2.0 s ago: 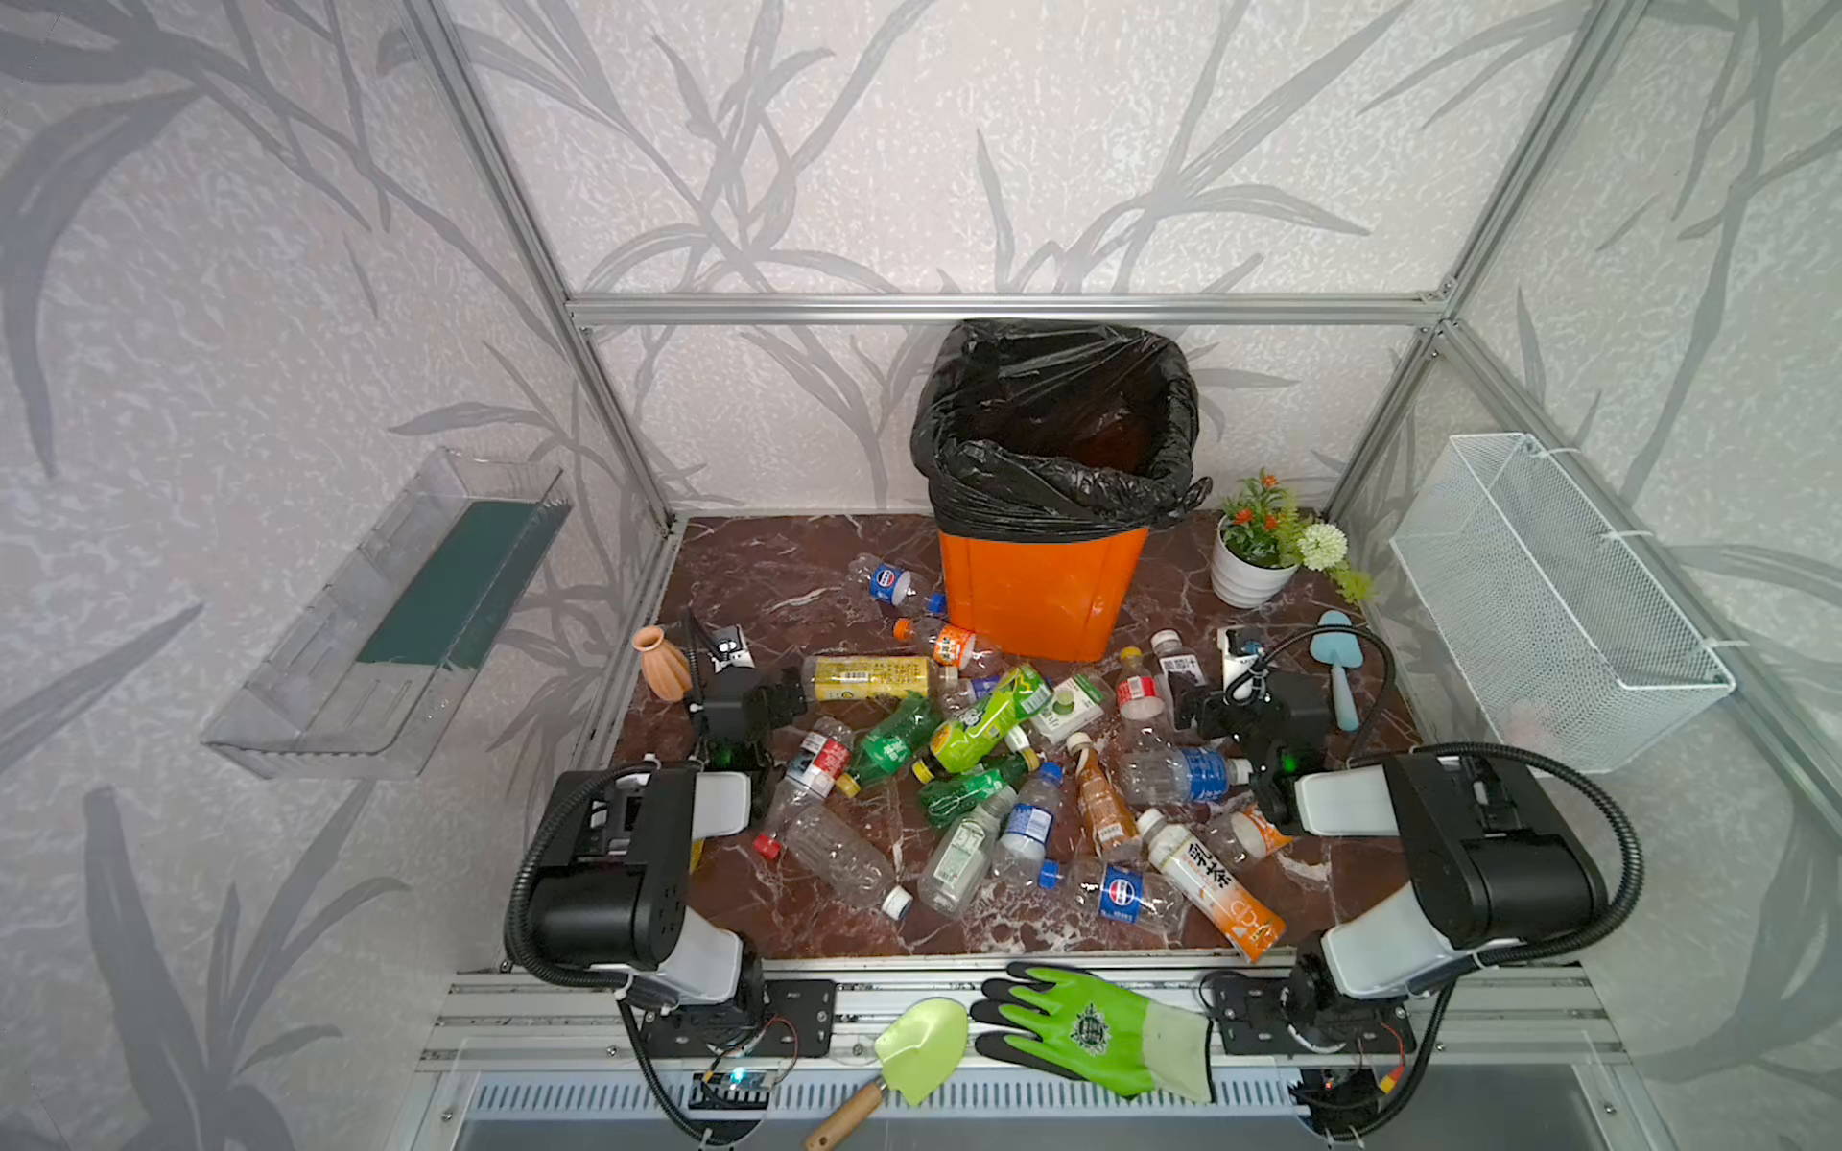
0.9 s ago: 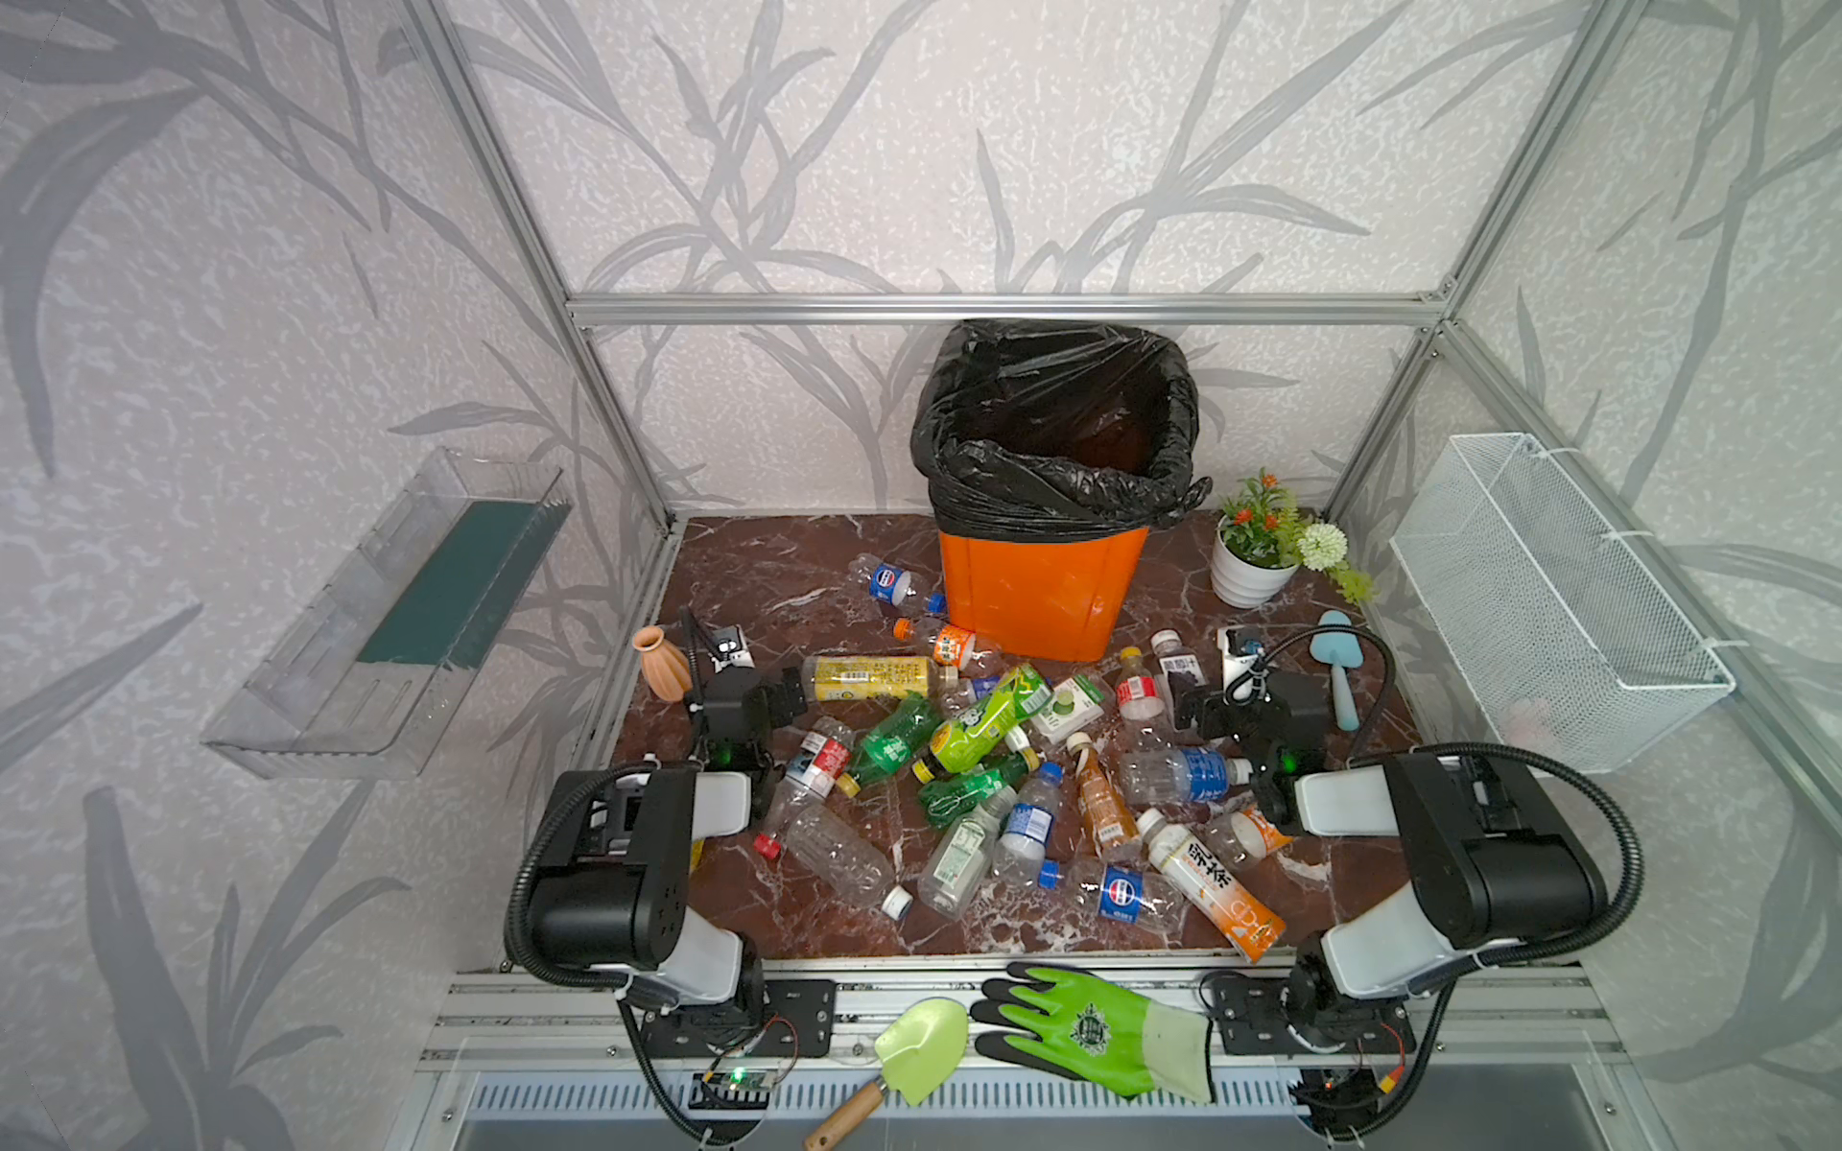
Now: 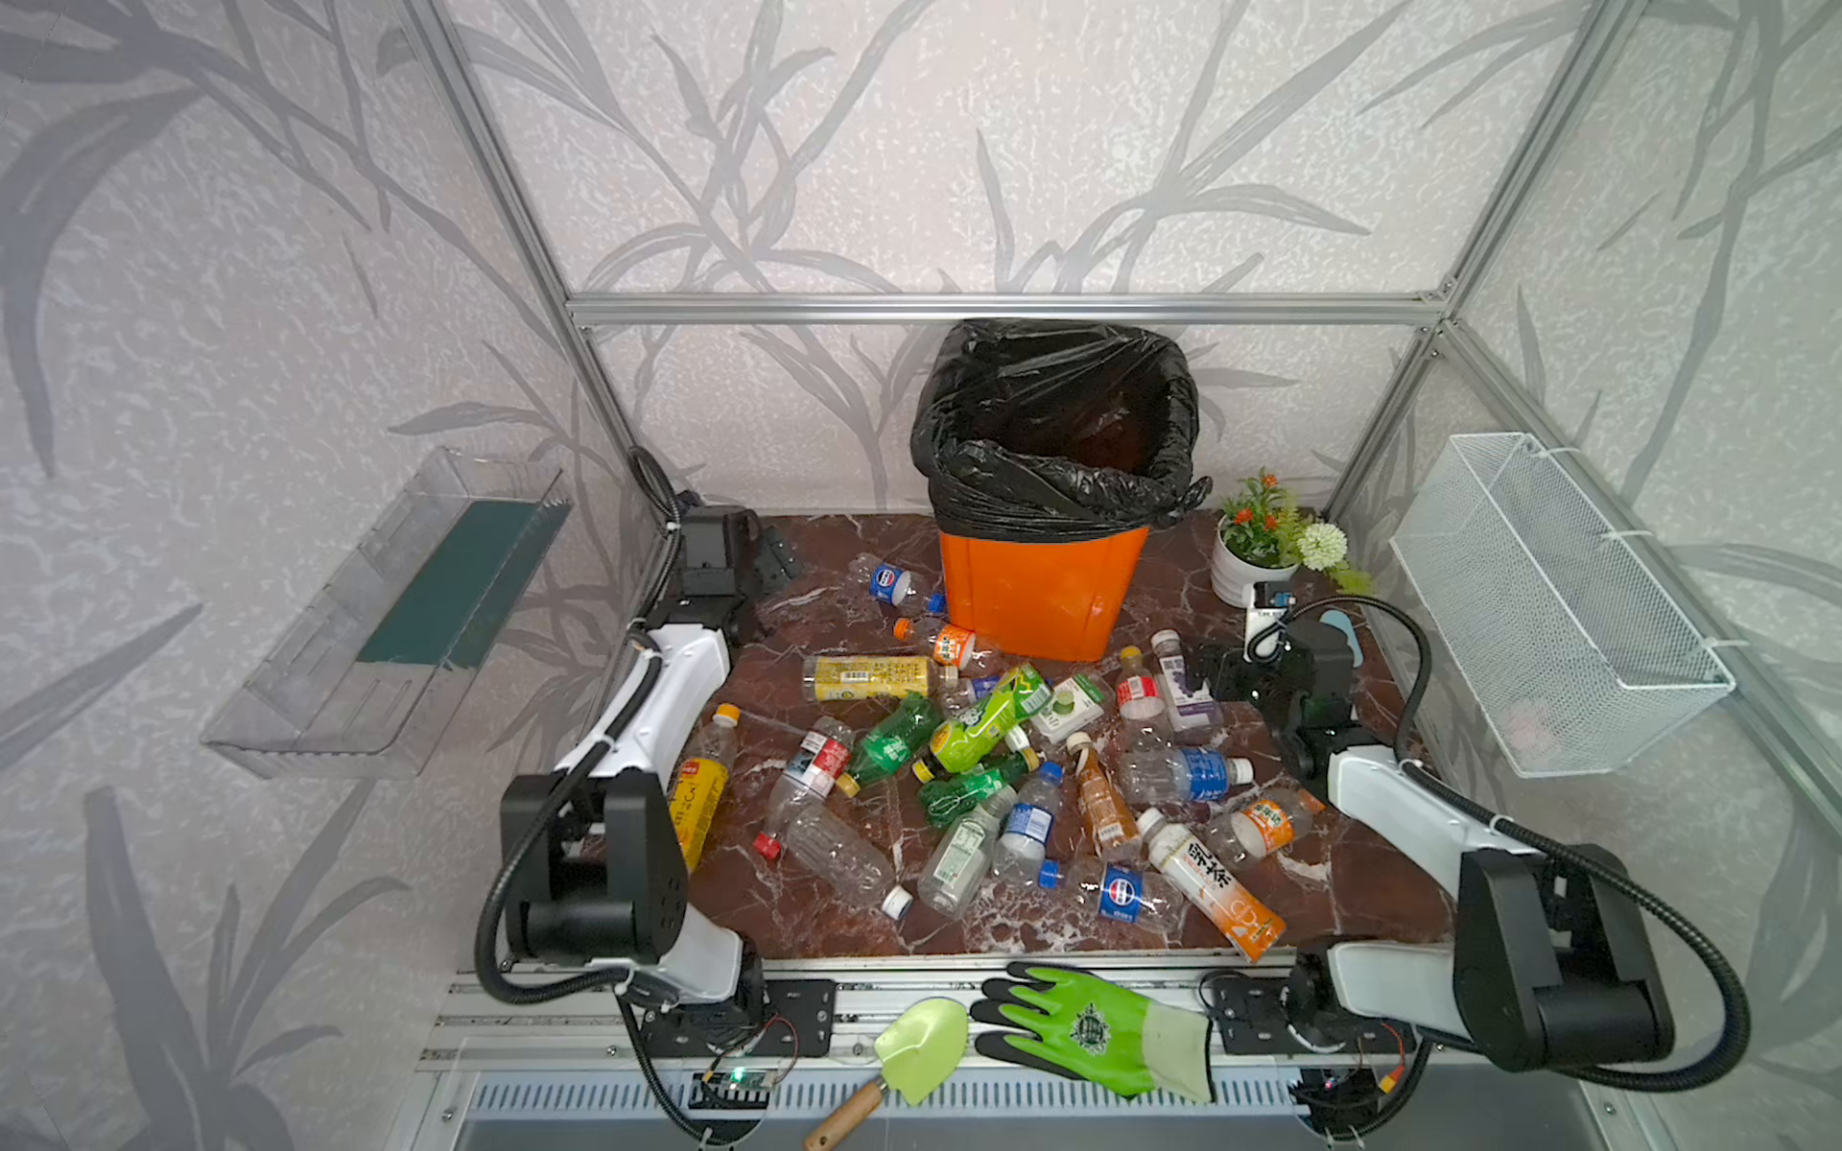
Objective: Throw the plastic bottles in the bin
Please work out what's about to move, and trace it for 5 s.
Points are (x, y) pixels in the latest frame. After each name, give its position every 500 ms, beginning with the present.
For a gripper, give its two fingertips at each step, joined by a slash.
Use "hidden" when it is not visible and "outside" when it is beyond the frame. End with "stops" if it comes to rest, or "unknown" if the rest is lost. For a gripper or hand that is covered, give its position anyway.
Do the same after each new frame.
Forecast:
clear bottle with blue label and blue cap: (898, 587) (898, 587) (900, 589) (898, 587) (894, 587) (890, 577) (819, 481) (699, 294) hidden hidden hidden
robot's left gripper: (721, 579)/(779, 545) (852, 579)/(892, 540) (864, 596)/(895, 551) (869, 596)/(898, 556) (874, 598)/(898, 563) (876, 579)/(890, 555) (798, 479)/(812, 452) (690, 285)/(716, 262) (958, 337)/(1031, 320) (847, 412)/(935, 403) (701, 557)/(788, 528)
robot's right gripper: (1182, 639)/(1247, 638) (1185, 644)/(1251, 646) (1190, 648)/(1258, 651) (1193, 651)/(1261, 655) (1197, 659)/(1268, 663) (1202, 656)/(1274, 660) (1221, 646)/(1297, 651) (1227, 643)/(1304, 650) (1236, 646)/(1315, 652) (1228, 679)/(1305, 687) (1195, 672)/(1259, 681)

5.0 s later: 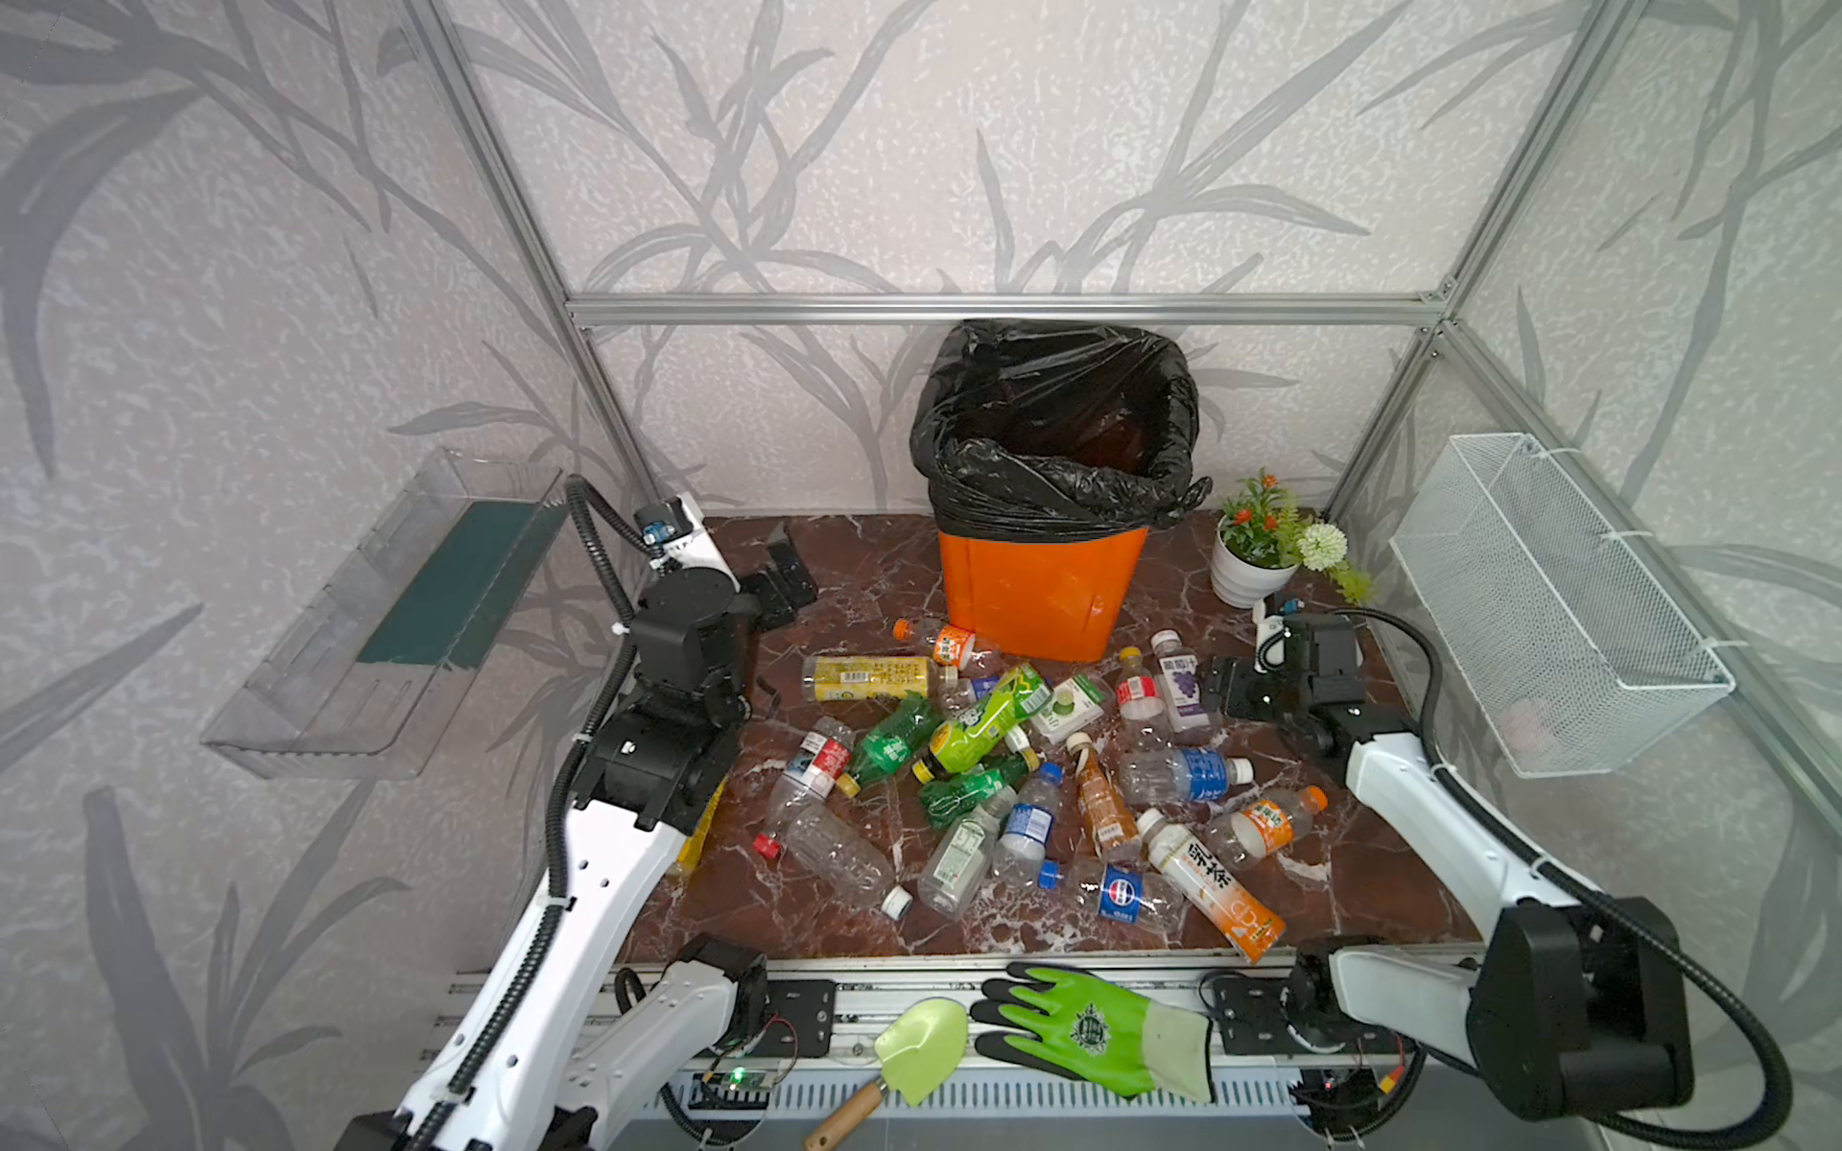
bottle with white and purple label: (1183, 682) (1183, 682) (1183, 679) (1229, 587) (1364, 518) (1088, 342) hidden hidden hidden hidden hidden
yellow-label bottle with yellow cap: (691, 794) (691, 794) (691, 794) (691, 794) (691, 794) (691, 794) (691, 794) (691, 794) (698, 791) (717, 785) (729, 781)
robot's left gripper: (701, 557)/(788, 527) (684, 601)/(766, 565) (688, 607)/(767, 568) (693, 610)/(768, 570) (704, 624)/(776, 584) (695, 653)/(769, 613) (666, 673)/(746, 632) (653, 778)/(732, 740) (666, 799)/(735, 764) (694, 792)/(744, 771) (712, 792)/(754, 774)
robot's right gripper: (1195, 672)/(1259, 681) (1165, 693)/(1218, 688) (1165, 701)/(1208, 694) (1203, 624)/(1252, 622) (1300, 538)/(1356, 530) (1077, 351)/(1139, 336) (1189, 404)/(1273, 383) (1231, 559)/(1306, 569) (1254, 557)/(1322, 577) (1295, 568)/(1353, 597) (1309, 564)/(1361, 597)

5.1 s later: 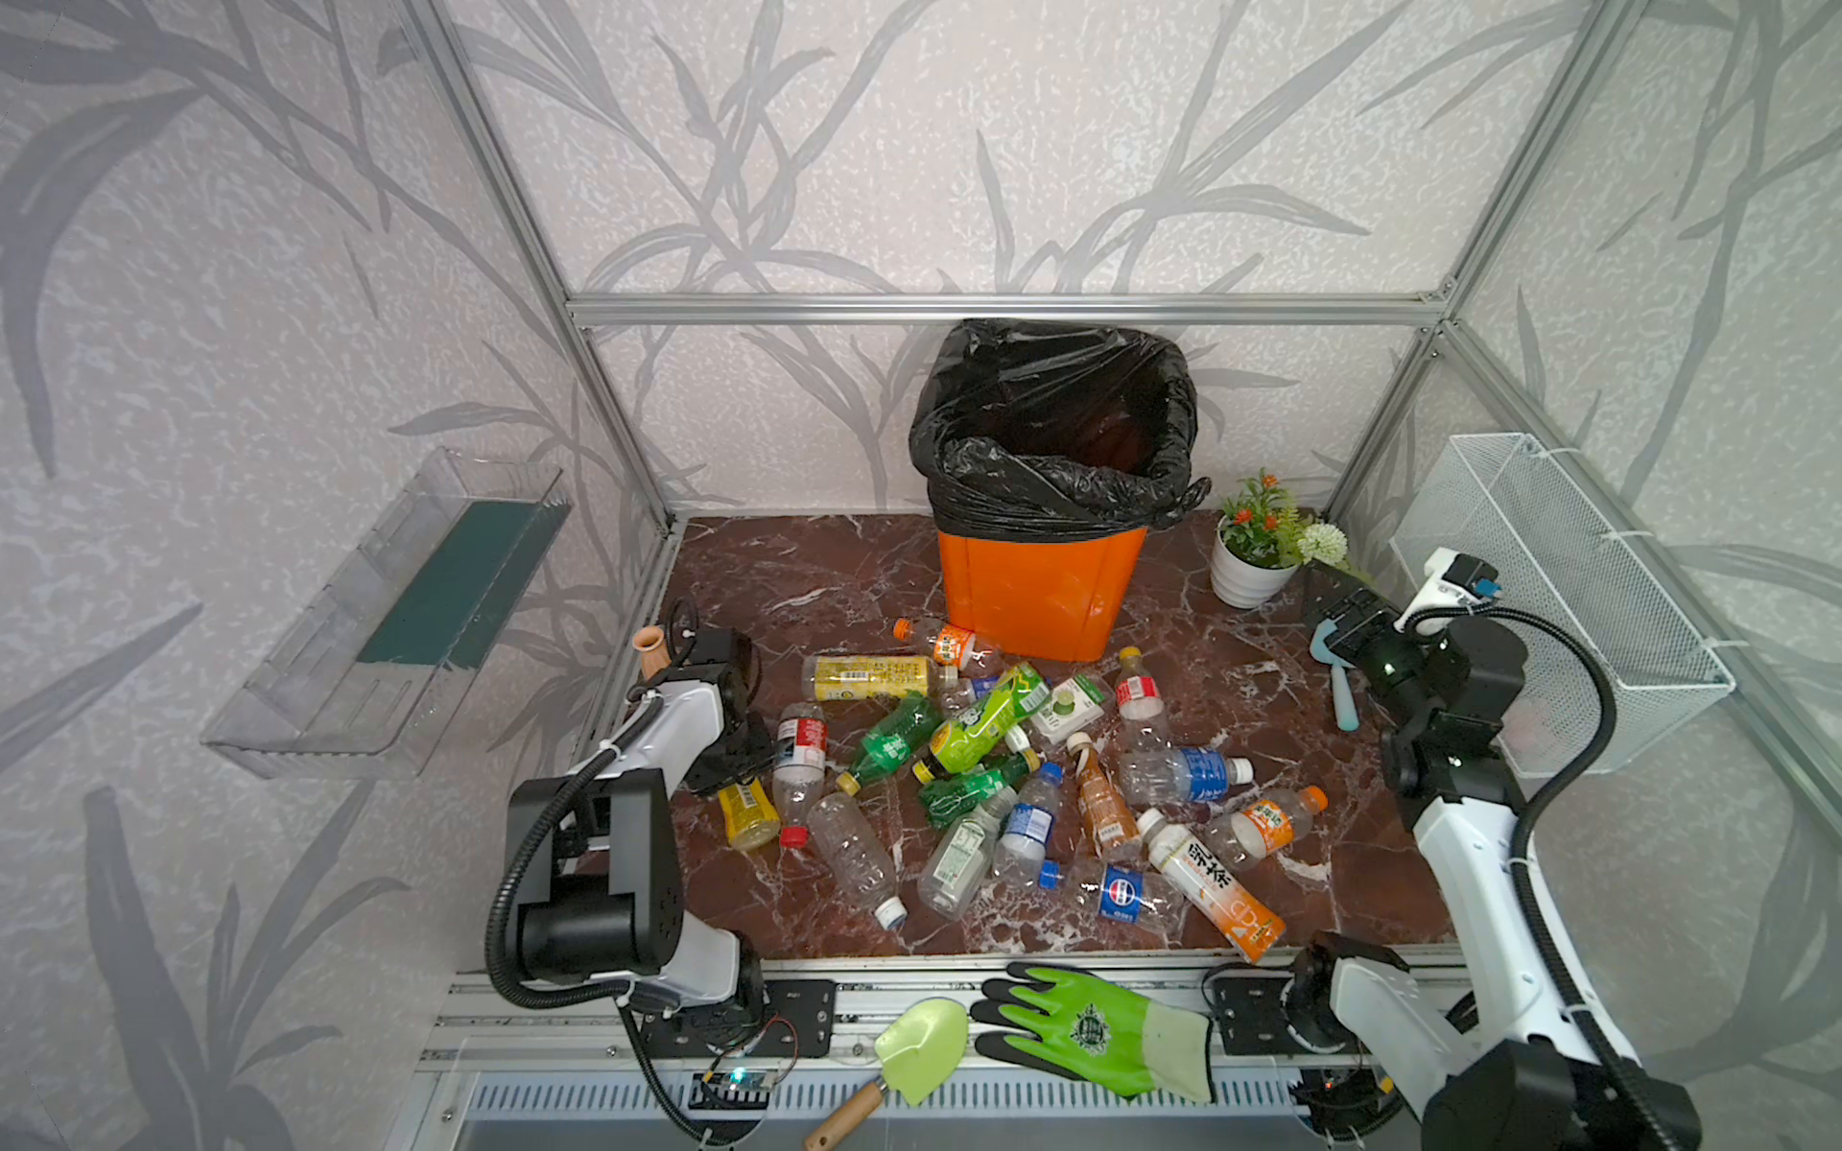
yellow-label bottle with yellow cap: (731, 780) (708, 653) (522, 328) (835, 219) hidden hidden hidden hidden hidden hidden hidden
robot's left gripper: (718, 785)/(752, 770) (698, 666)/(732, 648) (526, 356)/(570, 342) (939, 249)/(1013, 235) (867, 298)/(954, 288) (829, 508)/(910, 505) (809, 525)/(892, 519) (811, 540)/(893, 534) (814, 546)/(895, 540) stops
robot's right gripper: (1311, 564)/(1362, 598) (1318, 559)/(1365, 594) (1336, 554)/(1385, 589) (1338, 571)/(1392, 604) (1330, 588)/(1387, 622) (1253, 711)/(1300, 742) (1203, 809)/(1251, 823) (1174, 849)/(1235, 853) (1170, 869)/(1230, 868) (1162, 875)/(1221, 870) (1164, 870)/(1206, 865)

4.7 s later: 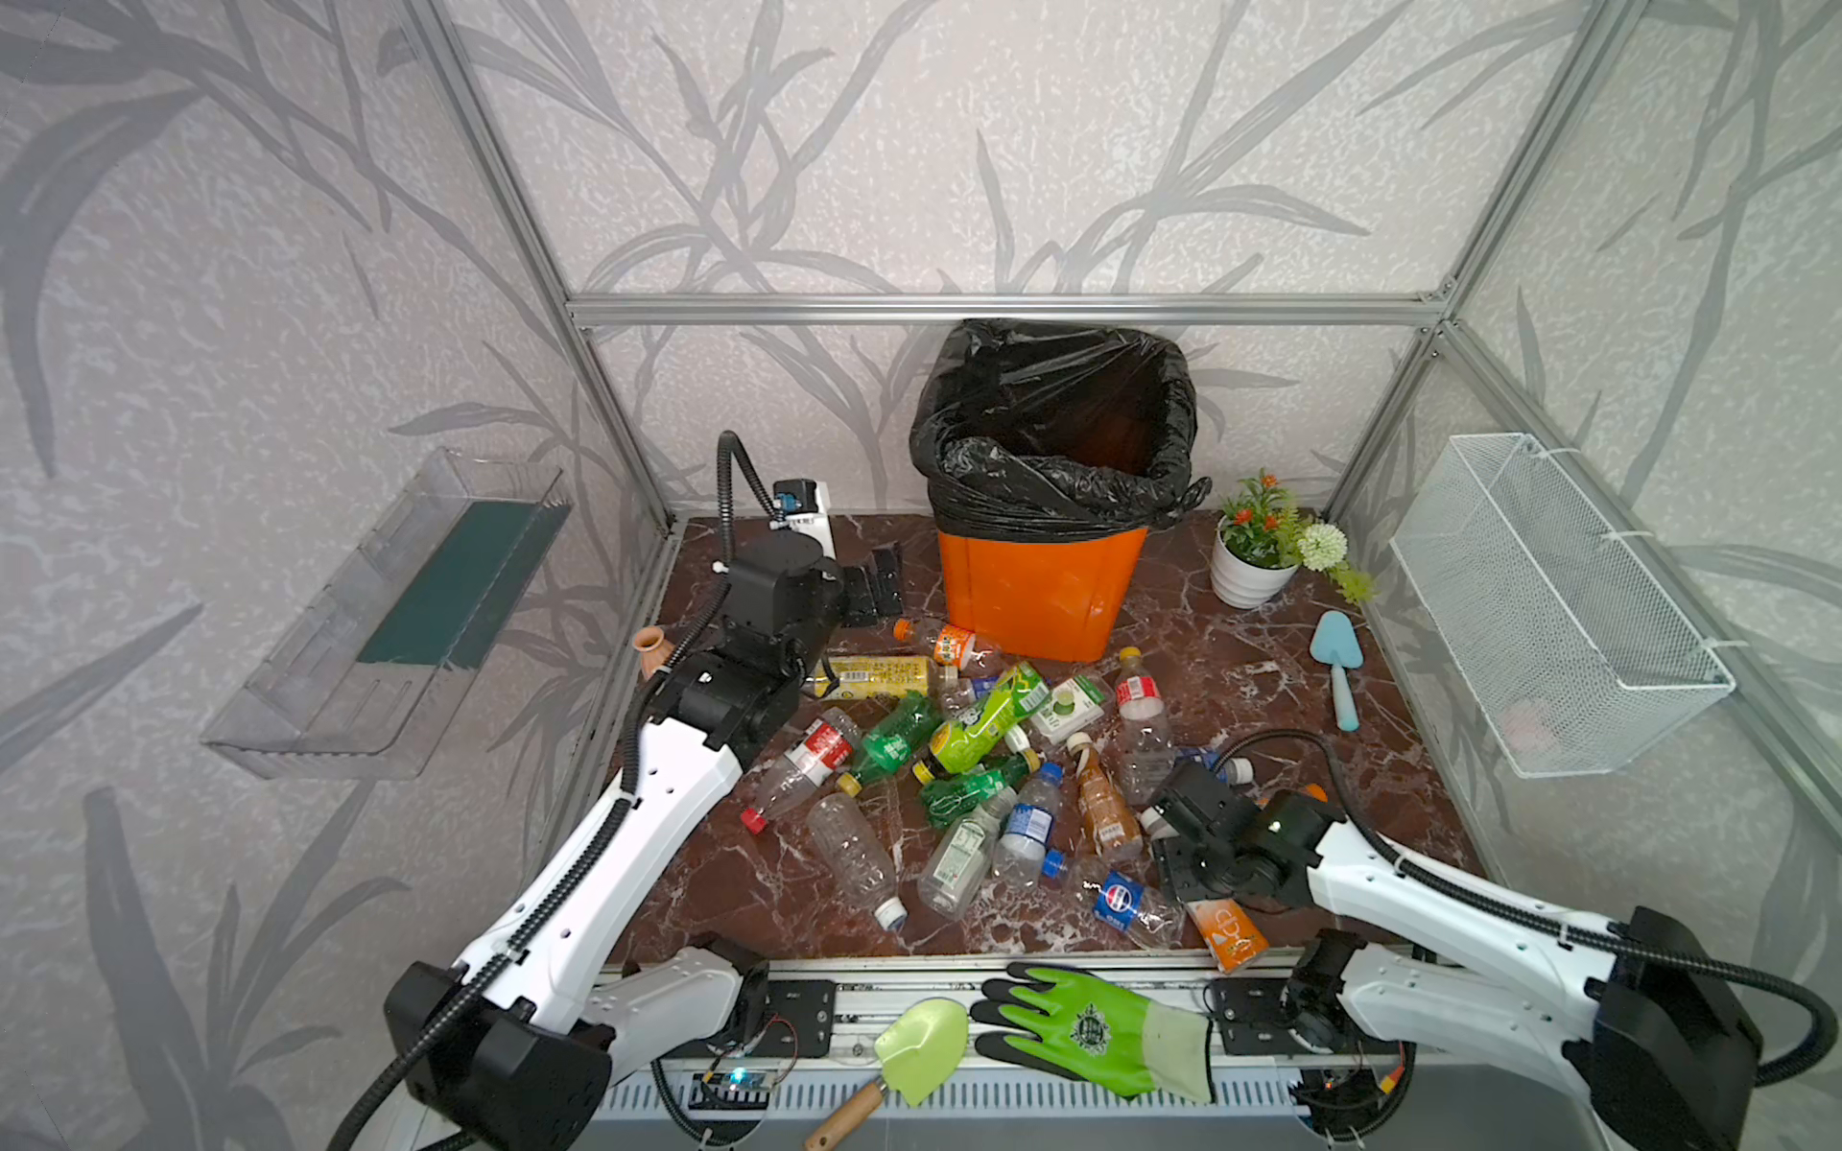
white and orange bottle: (1203, 889) (1194, 876) (1201, 822) (1239, 636) (1332, 435) hidden hidden hidden hidden hidden hidden
robot's left gripper: (818, 553)/(898, 548) (819, 555)/(899, 551) (818, 557)/(898, 553) (800, 557)/(880, 548) (763, 594)/(841, 574) (753, 599)/(830, 576) (744, 604)/(822, 579) (822, 625)/(897, 623) (945, 688)/(995, 718) (969, 700)/(1011, 731) (983, 707)/(1011, 730)
robot's right gripper: (1161, 875)/(1218, 868) (1164, 866)/(1203, 859) (1169, 824)/(1203, 816) (1200, 622)/(1240, 611) (1299, 458)/(1358, 438) (1102, 332)/(1180, 311) (1238, 359)/(1344, 334) (1199, 601)/(1274, 609) (1228, 649)/(1295, 675) stops

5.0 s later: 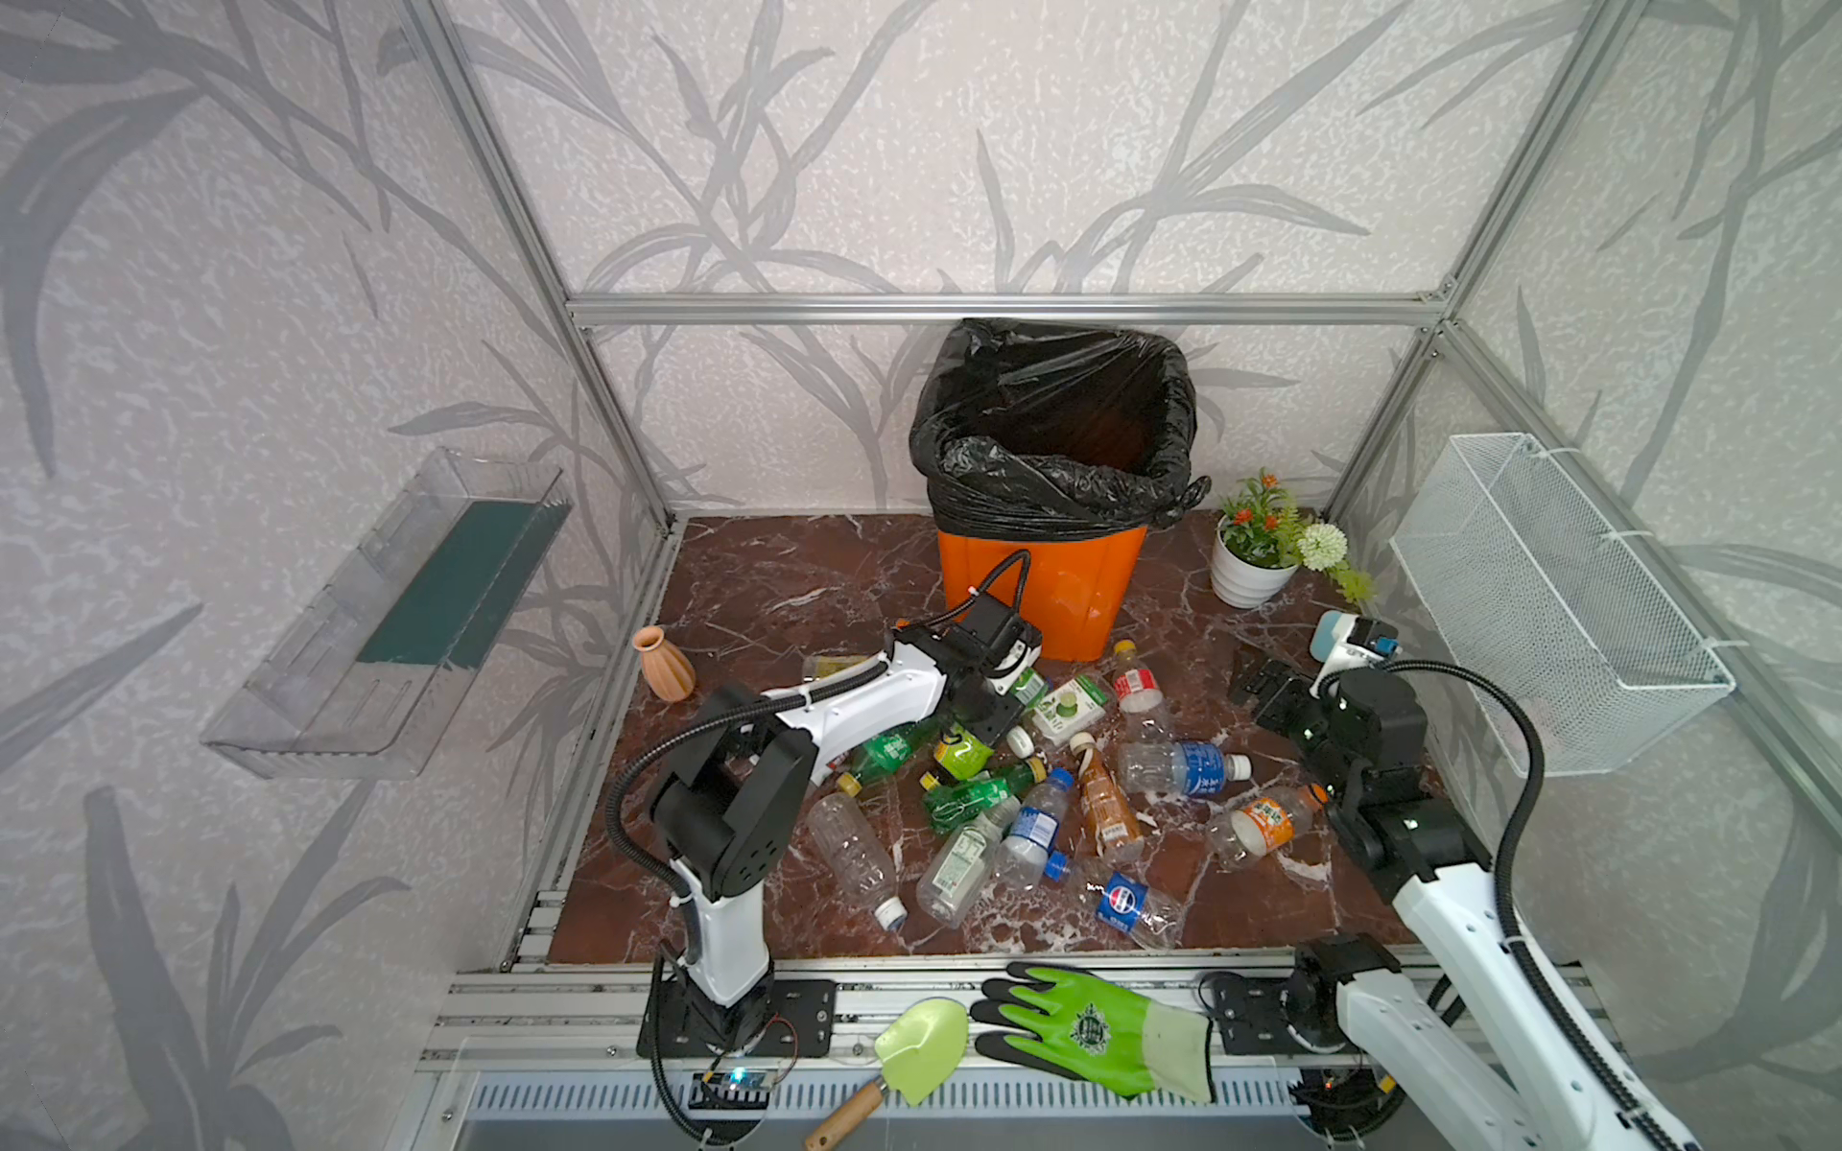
lime-green label bottle: (987, 725) (987, 682) (876, 566) (904, 333) hidden hidden hidden hidden hidden hidden hidden
robot's left gripper: (983, 707)/(1011, 731) (986, 672)/(1013, 694) (895, 565)/(936, 592) (845, 337)/(902, 360) (931, 343)/(1017, 362) (780, 443)/(876, 450) (772, 647)/(831, 606) (799, 699)/(838, 641) (813, 721)/(845, 662) (813, 705)/(844, 648) (822, 708)/(852, 657)

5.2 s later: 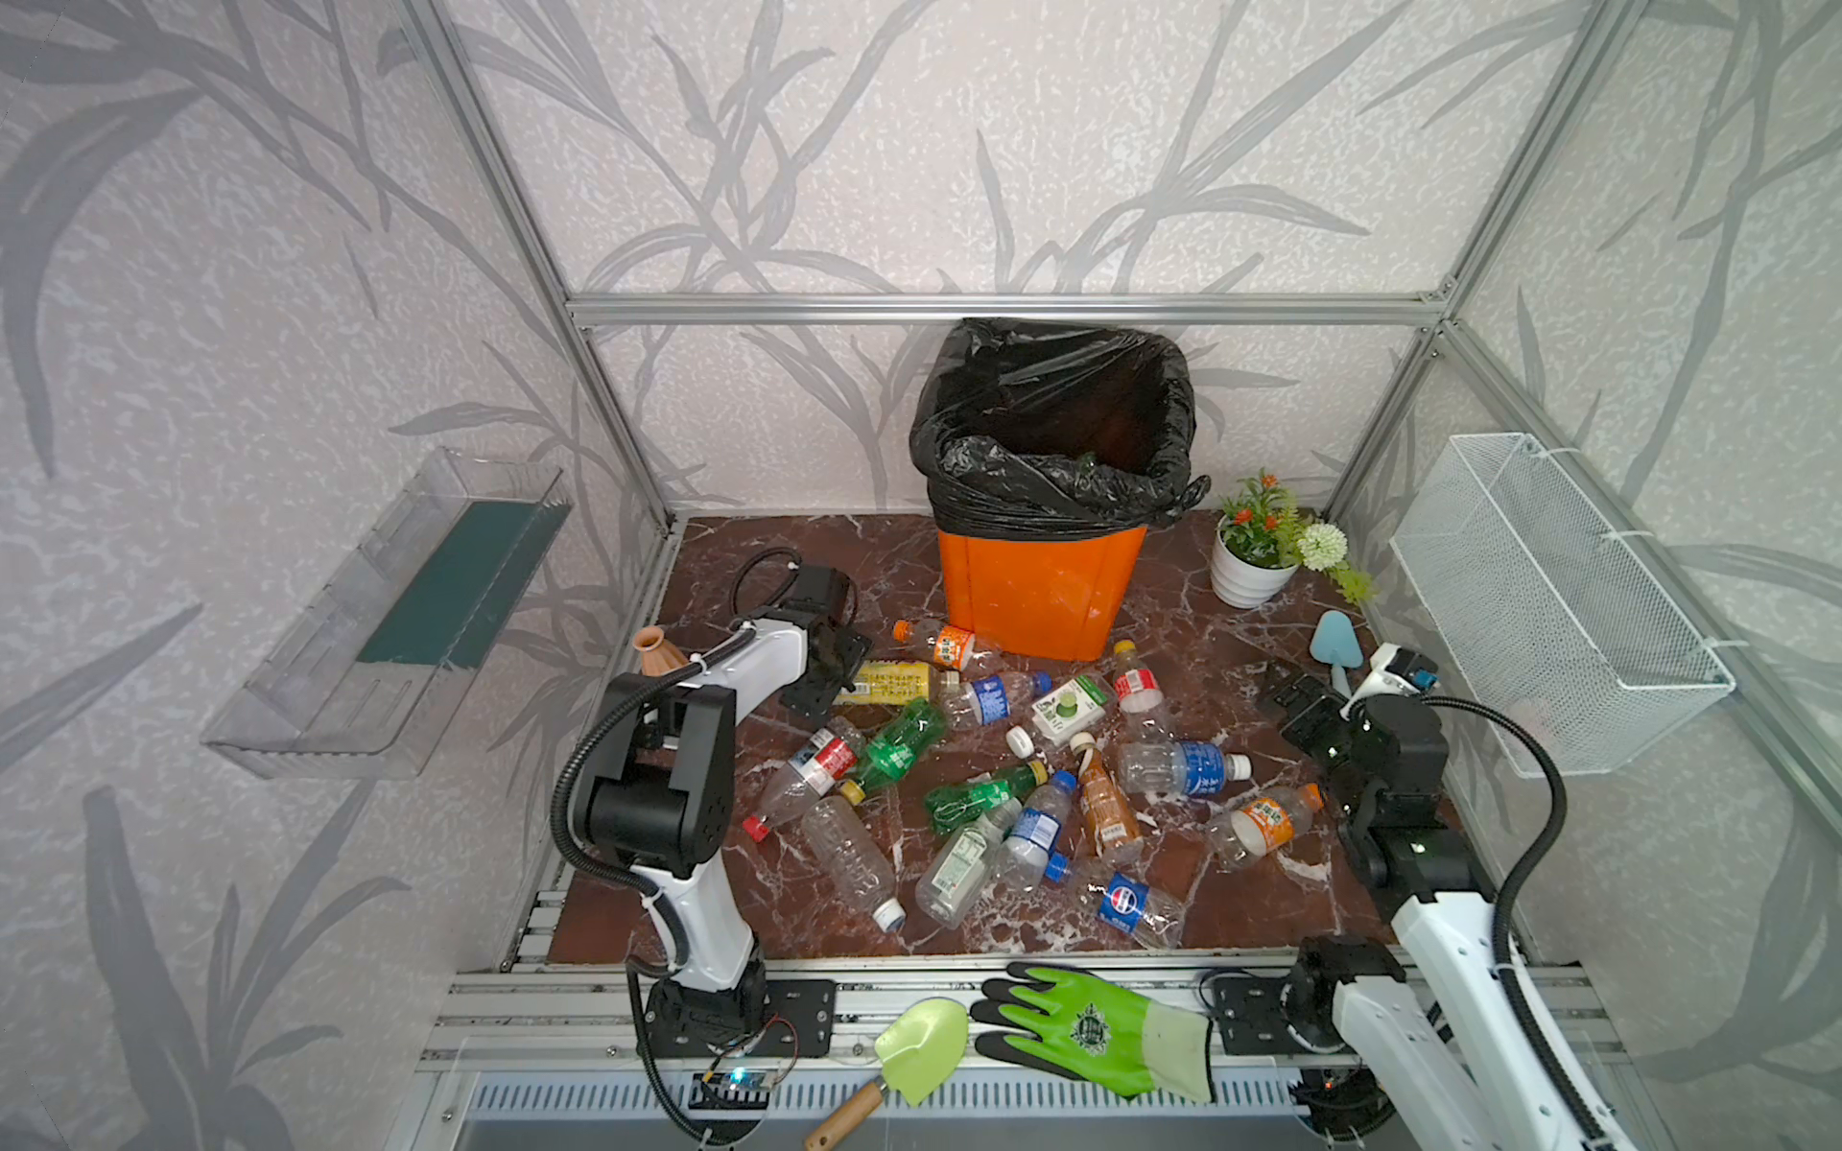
yellow-label bottle with white cap: (881, 682) (876, 688) (872, 686) (862, 658) (811, 608) (680, 446) (989, 422) (1042, 455) stops
robot's left gripper: (822, 709)/(853, 659) (822, 699)/(845, 658) (816, 688)/(836, 649) (806, 664)/(824, 624) (757, 619)/(778, 578) (574, 438)/(601, 393) (904, 311)/(978, 277) (822, 389)/(906, 365) (765, 573)/(846, 551) stops
robot's right gripper: (1274, 661)/(1332, 702) (1277, 660)/(1334, 702) (1280, 659)/(1336, 702) (1280, 660)/(1337, 702) (1279, 660)/(1335, 702) (1277, 659)/(1334, 701) (1292, 660)/(1350, 702) (1291, 663)/(1351, 705) (1264, 713)/(1313, 760) (1274, 785)/(1327, 837) (1256, 798)/(1304, 846)

